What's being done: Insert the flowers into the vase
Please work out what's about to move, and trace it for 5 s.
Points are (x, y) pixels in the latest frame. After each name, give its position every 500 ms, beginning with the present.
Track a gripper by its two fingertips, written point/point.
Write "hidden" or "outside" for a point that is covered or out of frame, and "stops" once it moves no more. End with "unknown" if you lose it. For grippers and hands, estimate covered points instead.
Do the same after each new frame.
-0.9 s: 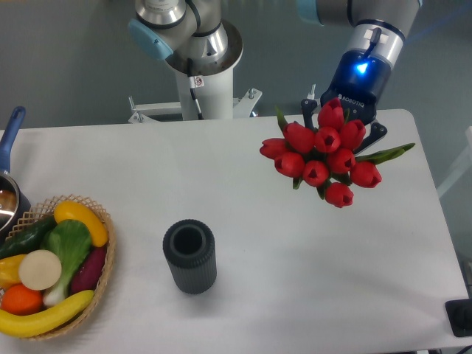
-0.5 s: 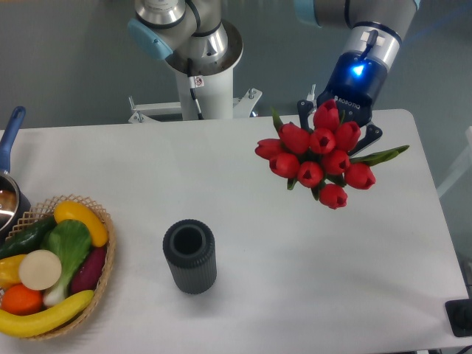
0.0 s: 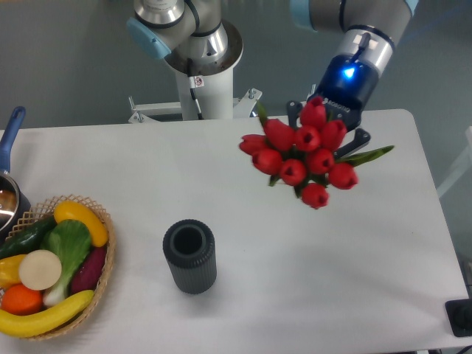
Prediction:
red tulip bouquet: (302, 153) (220, 156) (149, 161) (138, 172) (142, 186) (156, 202) (168, 219) (177, 232) (184, 236) stops
gripper: (312, 178)/(298, 171) (235, 191)/(223, 182) (168, 200)/(162, 192) (149, 217)/(143, 208) (156, 219)/(149, 210) (172, 224)/(165, 215) (178, 240)/(171, 231) (182, 246)/(175, 236) (194, 251)/(182, 236) (212, 257)/(184, 221) (235, 248)/(202, 213)

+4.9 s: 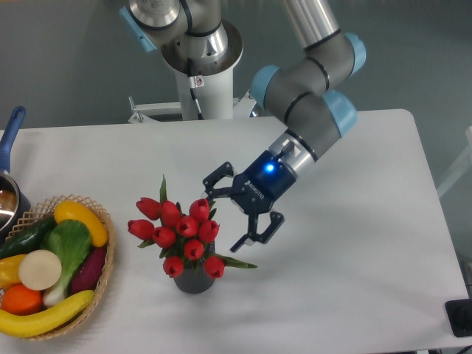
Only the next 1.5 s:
gripper: (230, 249)/(197, 213) (299, 215)/(258, 191) (395, 159)/(345, 150) (415, 99)/(378, 81)

